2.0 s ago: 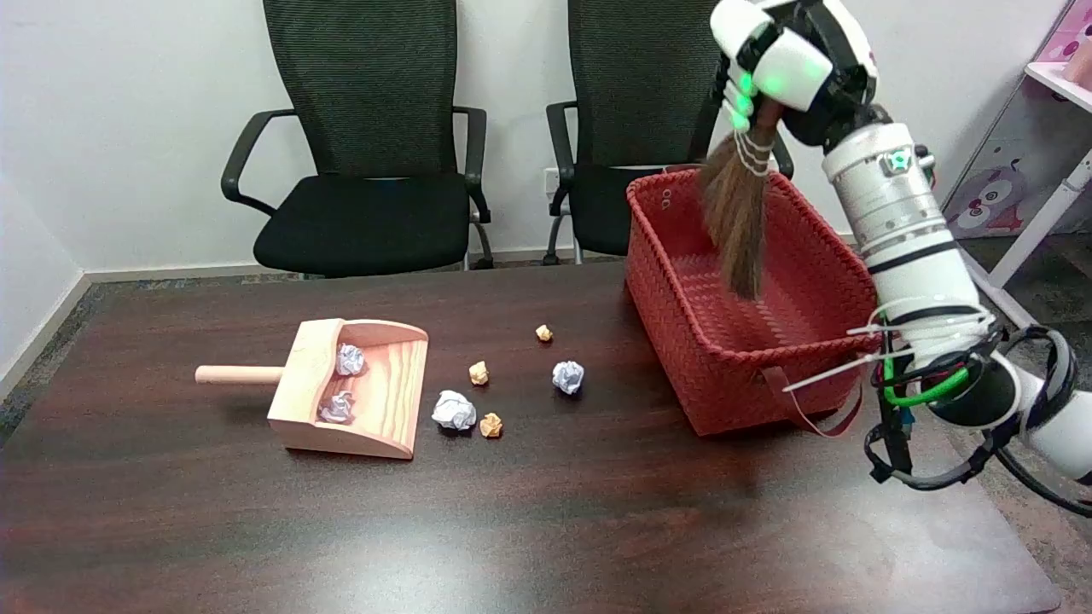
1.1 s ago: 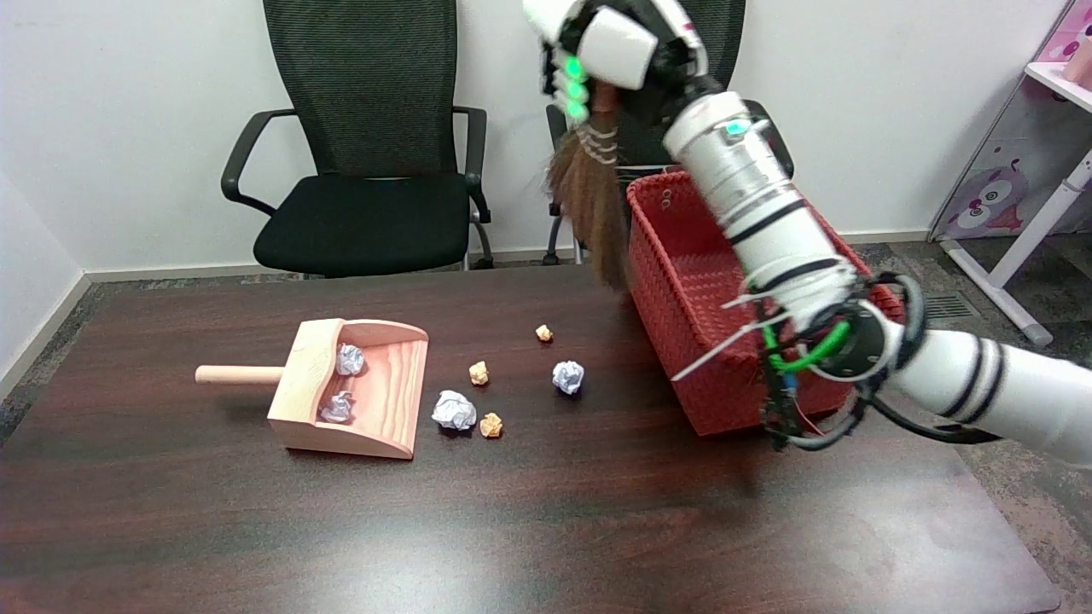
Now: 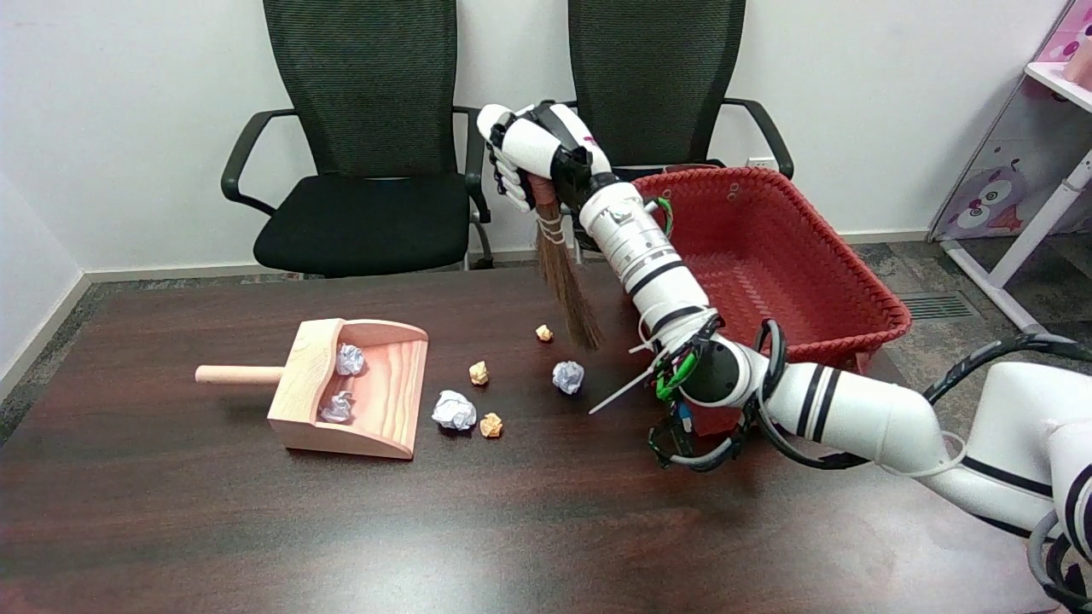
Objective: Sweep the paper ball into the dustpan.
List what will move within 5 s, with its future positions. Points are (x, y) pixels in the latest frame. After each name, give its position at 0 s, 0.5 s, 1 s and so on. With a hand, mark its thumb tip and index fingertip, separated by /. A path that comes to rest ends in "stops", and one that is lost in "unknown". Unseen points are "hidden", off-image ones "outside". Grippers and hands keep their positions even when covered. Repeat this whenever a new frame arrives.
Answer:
brown straw hand broom: (560, 252) (568, 263) (576, 284) (584, 305) (574, 322) (538, 335) (502, 347) (435, 350) (367, 338) (343, 333) (389, 389)
large white paper ball: (454, 409) (454, 409) (454, 409) (454, 409) (454, 409) (454, 409) (454, 409) (403, 418) hidden hidden hidden
grey-white paper ball: (568, 377) (568, 377) (568, 377) (568, 377) (557, 381) (529, 390) (500, 399) (432, 431) (401, 471) (452, 483) (466, 483)
orange paper ball: (491, 425) (491, 425) (491, 425) (491, 425) (491, 425) (491, 425) (491, 425) (452, 462) stops
pale orange paper ball: (479, 372) (479, 372) (479, 372) (479, 372) (479, 372) (479, 372) (479, 372) (407, 390) hidden hidden hidden
white five-fingered robot hand: (488, 121)/(508, 162) (498, 131)/(515, 169) (504, 156)/(520, 193) (510, 180)/(524, 217) (499, 198)/(512, 235) (462, 205)/(473, 242) (425, 213)/(434, 249) (392, 179)/(409, 226) (391, 131)/(398, 194) (365, 133)/(389, 176) (389, 193)/(413, 241)

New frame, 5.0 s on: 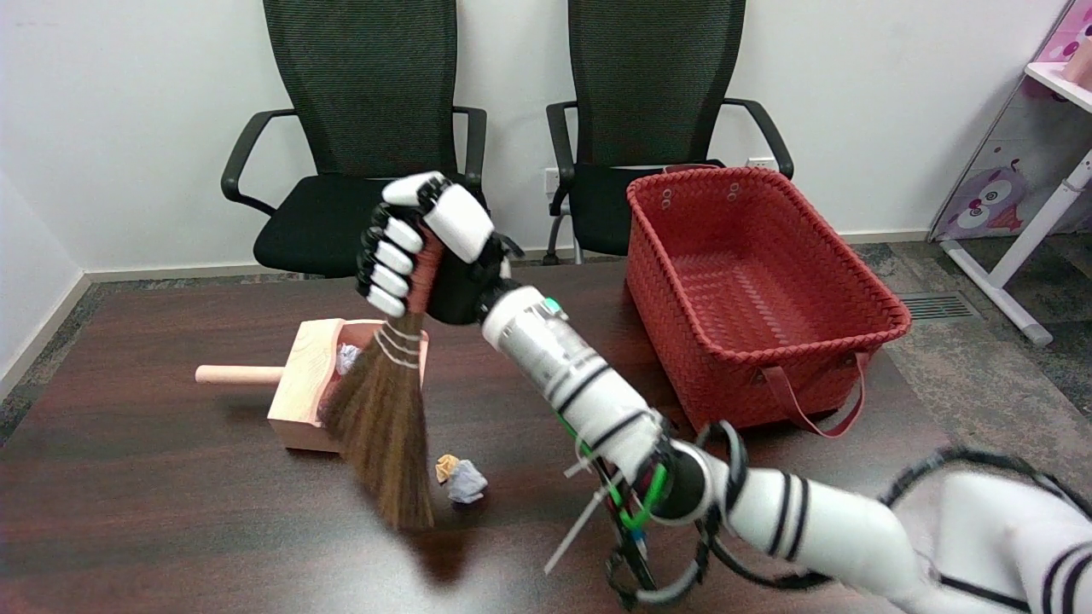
brown straw hand broom: (389, 389) (440, 421) (471, 433) (500, 445) (532, 436) (547, 443) (544, 466) (531, 484) (491, 471) (437, 418) (379, 310)
grey-white paper ball: (466, 483) (482, 486) (485, 486) hidden (481, 486) (481, 486) (481, 486) (481, 486) (452, 483) (392, 464) (372, 464)
orange paper ball: (447, 467) hidden hidden (447, 467) (447, 467) (447, 467) (447, 467) (447, 467) (440, 464) hidden (391, 428)
white five-fingered robot hand: (389, 193)/(413, 241) (436, 228)/(462, 279) (475, 239)/(498, 295) (535, 249)/(546, 310) (587, 253)/(581, 307) (617, 275)/(605, 317) (618, 303)/(603, 338) (599, 319)/(584, 351) (529, 293)/(517, 329) (433, 246)/(437, 295) (403, 136)/(406, 181)

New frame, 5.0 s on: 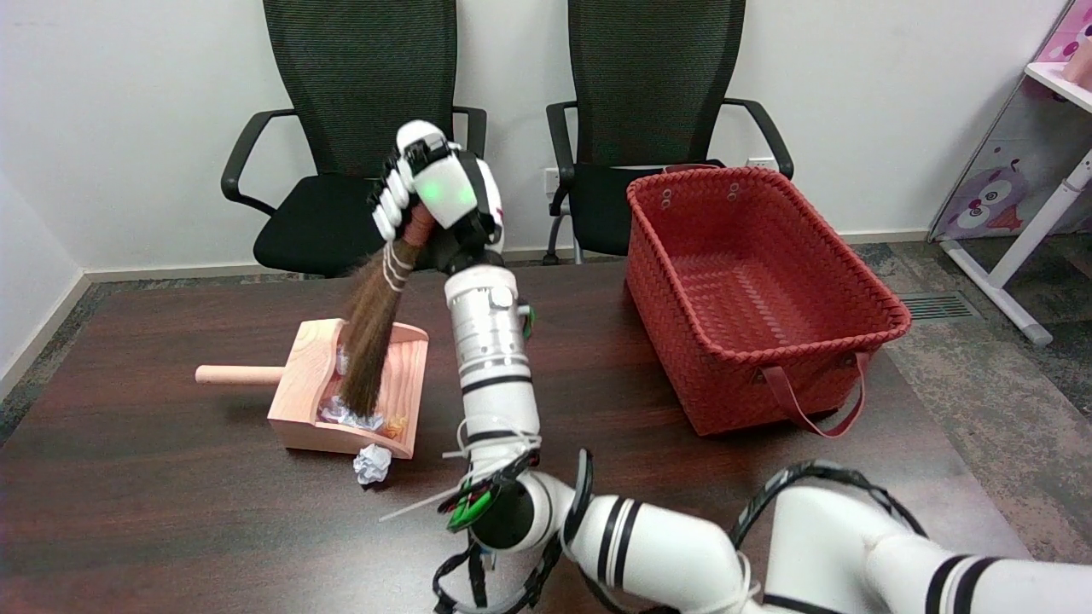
brown straw hand broom: (379, 310) (386, 316) (394, 322) (401, 327) (374, 396) (340, 460) (330, 491) (336, 500) (356, 494) (387, 484) (418, 473)
white five-fingered robot hand: (403, 136)/(406, 181) (382, 143)/(388, 190) (361, 150)/(370, 199) (340, 157)/(352, 208) (300, 232)/(319, 287) (273, 280)/(288, 334) (285, 313)/(301, 364) (306, 323)/(319, 372) (334, 318)/(344, 364) (369, 312)/(378, 354) (399, 304)/(410, 346)

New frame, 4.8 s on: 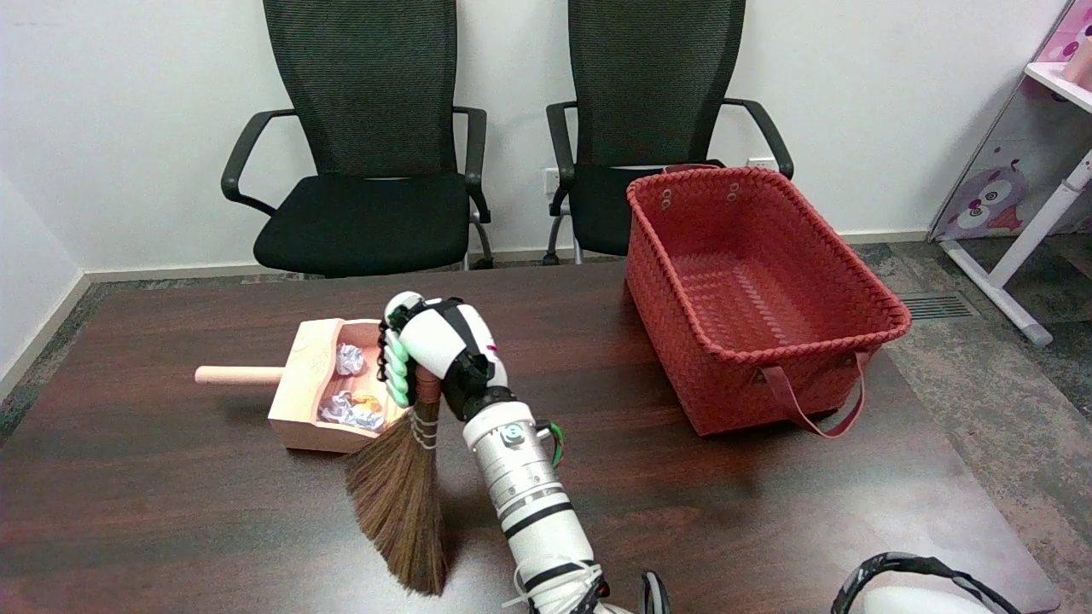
brown straw hand broom: (406, 479) (435, 463) (464, 441) (486, 395) (509, 349) (538, 313) (585, 331) (611, 359) (609, 368) (565, 360) (530, 352)
white five-fingered robot hand: (389, 309)/(399, 350) (415, 297)/(427, 340) (440, 278)/(454, 323) (466, 230)/(480, 277) (493, 181)/(506, 230) (532, 141)/(545, 194) (605, 160)/(611, 214) (611, 200)/(613, 248) (556, 225)/(568, 266) (469, 241)/(500, 276) (416, 250)/(451, 276)

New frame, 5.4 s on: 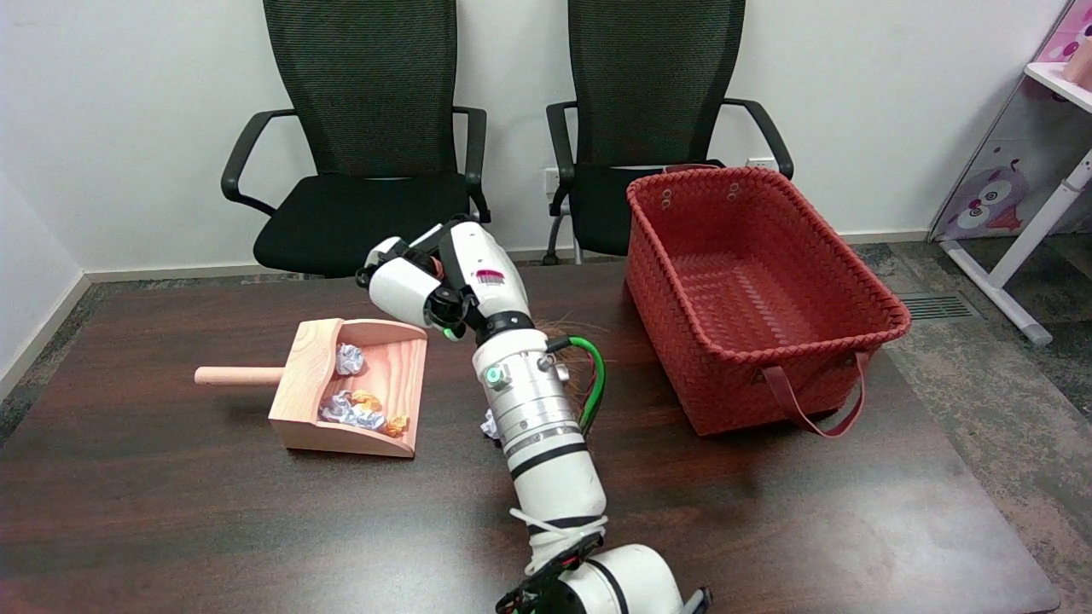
brown straw hand broom: (502, 346) (505, 341) (498, 346) (490, 379) (477, 382) (445, 379) (383, 360) (362, 322) (408, 294) (454, 267) (517, 263)
large white paper ball: (360, 416) (360, 416) (360, 416) (360, 416) (360, 416) (360, 416) (360, 416) hidden hidden (334, 408) (334, 408)
grey-white paper ball: (500, 423) (500, 423) hidden hidden hidden hidden hidden (354, 393) (368, 403) (382, 412) (387, 416)
orange paper ball: (394, 426) (394, 426) (394, 426) (394, 426) (394, 426) (394, 426) hidden (357, 425) stops
tiny orange paper ball: (372, 404) (372, 404) (372, 404) (372, 404) (372, 404) (372, 404) (368, 401) (368, 392) (385, 381) (401, 371) (408, 367)
white five-fingered robot hand: (374, 258)/(411, 276) (382, 251)/(416, 271) (389, 256)/(420, 276) (383, 276)/(411, 299) (374, 270)/(398, 295) (373, 248)/(384, 277) (382, 202)/(379, 238) (397, 153)/(395, 194) (426, 125)/(428, 171) (454, 98)/(461, 147) (513, 98)/(520, 148)

